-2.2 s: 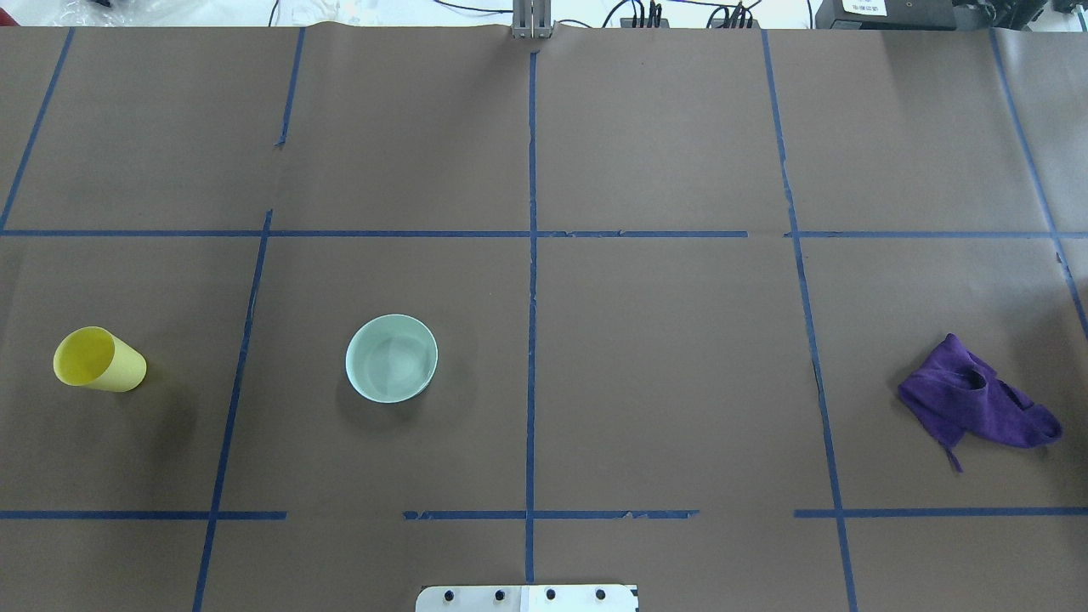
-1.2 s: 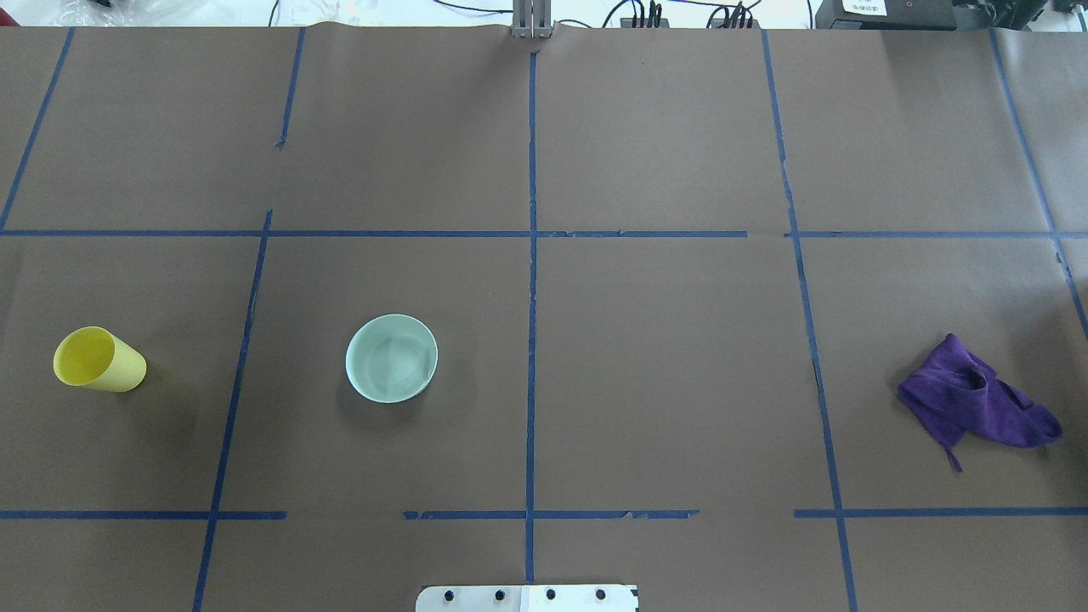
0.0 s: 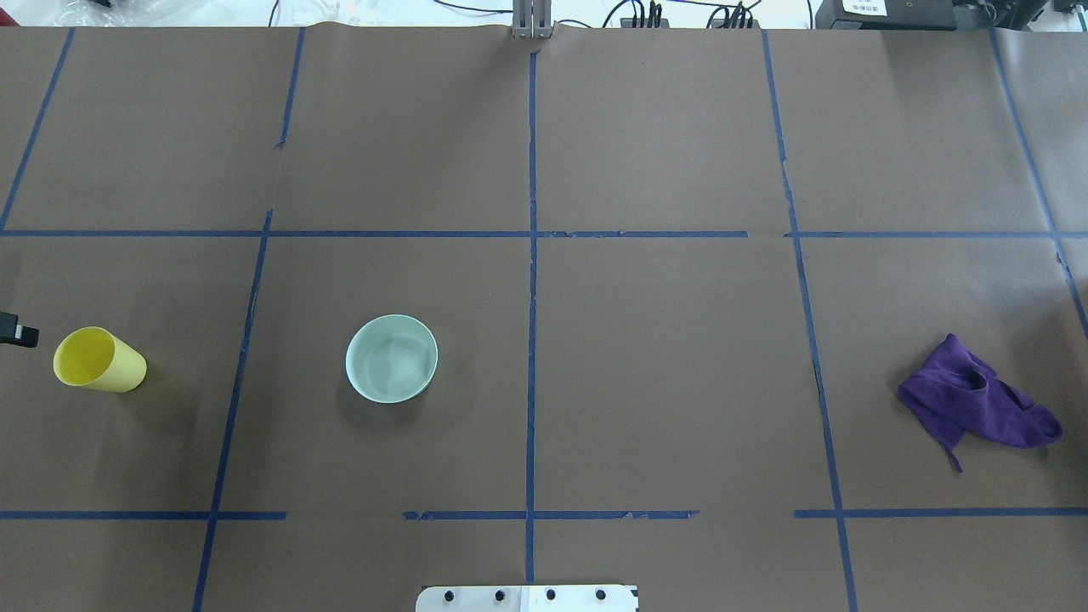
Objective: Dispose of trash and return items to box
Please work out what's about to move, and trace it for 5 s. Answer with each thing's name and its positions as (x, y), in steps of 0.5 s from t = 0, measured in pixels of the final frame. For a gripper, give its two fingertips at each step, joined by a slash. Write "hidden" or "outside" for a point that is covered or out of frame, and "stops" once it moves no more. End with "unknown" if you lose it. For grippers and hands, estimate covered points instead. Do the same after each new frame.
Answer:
yellow cup: (99, 360) (99, 360) (99, 360) (102, 360) (106, 356) (100, 343) (90, 328) (54, 291) (15, 249) (0, 236) hidden
robot's left gripper: outside/(49, 343) (25, 354)/(86, 348) (36, 365)/(95, 361) (52, 366)/(100, 363) (86, 361)/(88, 360) (80, 351)/(82, 351) (67, 333)/(69, 333) (26, 302)/(29, 302) outside outside outside
robot's right gripper: outside outside outside outside outside outside (1020, 280)/(1080, 287) (931, 345)/(989, 343) (909, 391)/(965, 383) (923, 423)/(980, 413) (936, 420)/(978, 413)

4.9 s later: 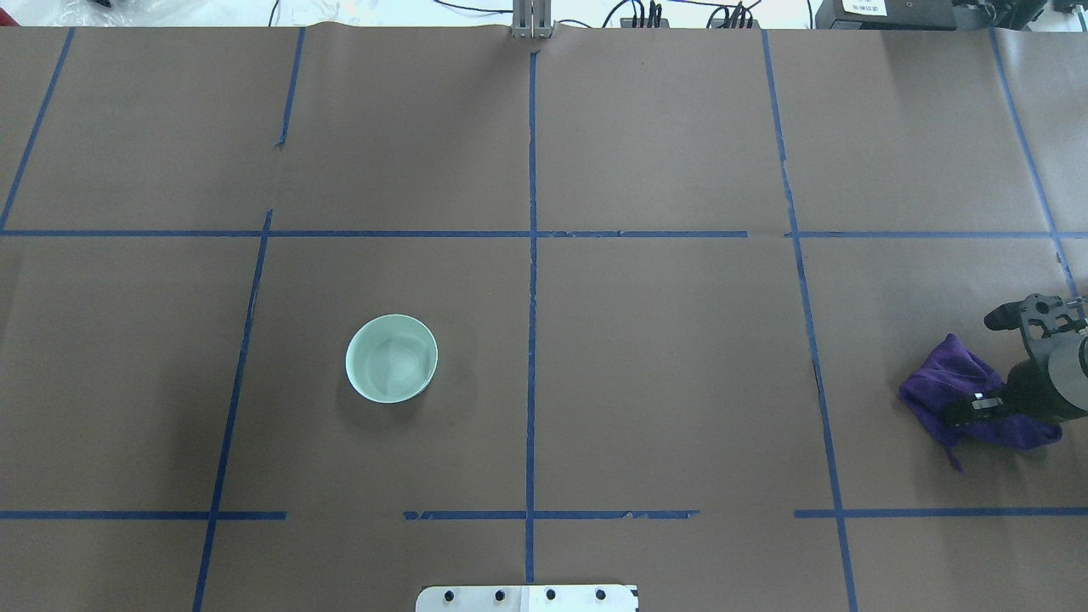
purple cloth: (974, 400) (974, 398) (963, 377) (966, 355) (1050, 279) (1071, 267) hidden hidden hidden hidden hidden
robot's right gripper: (933, 423)/(980, 415) (956, 406)/(962, 405) (977, 378)/(978, 378) (1016, 342)/(1018, 342) outside outside outside outside outside outside outside

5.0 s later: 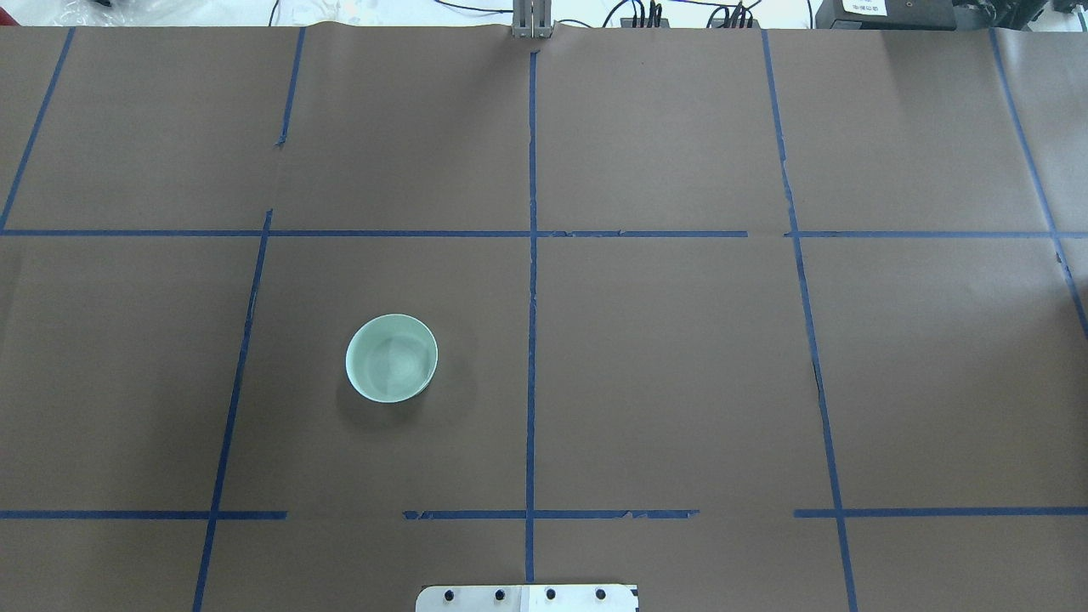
pale green bowl: (391, 359) (391, 359) (391, 359) (391, 359) (391, 359) (391, 359) (391, 359) (402, 357) (368, 307) (283, 236) (164, 212)
robot's left gripper: outside outside/(26, 159) (106, 196)/(171, 185) (200, 256)/(265, 243) (272, 317)/(336, 302) (314, 356)/(374, 342) (343, 376)/(378, 368) (365, 371)/(367, 371) (321, 296)/(323, 296) (240, 242)/(243, 242) (100, 212)/(103, 212)

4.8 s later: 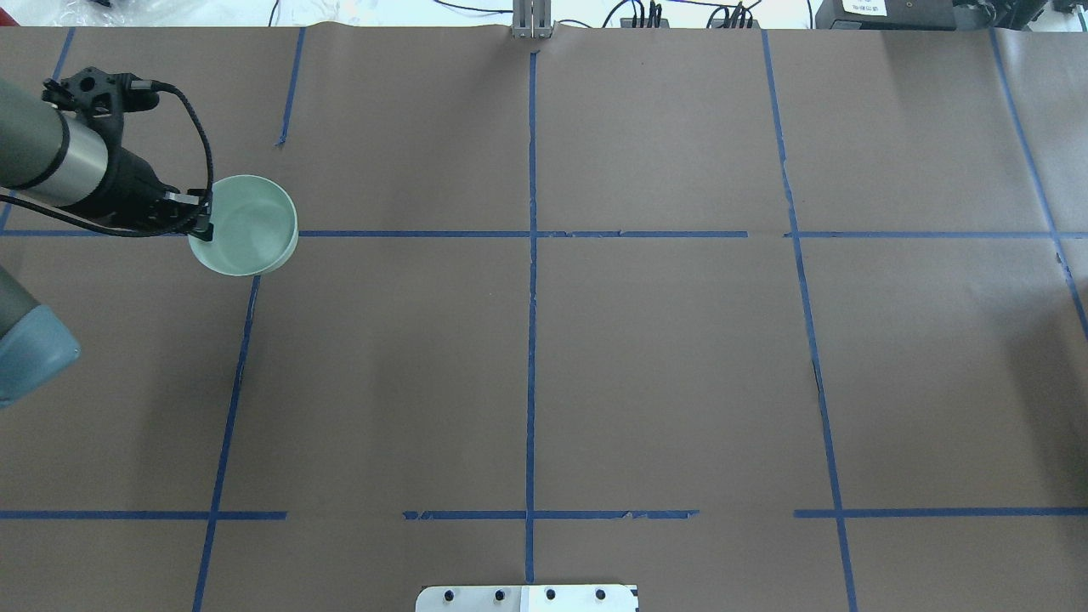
pale green bowl: (243, 224) (148, 209) hidden hidden hidden hidden hidden hidden hidden hidden hidden
robot's left gripper: (169, 224)/(171, 224) (14, 204)/(16, 204) outside outside outside outside outside outside outside outside outside

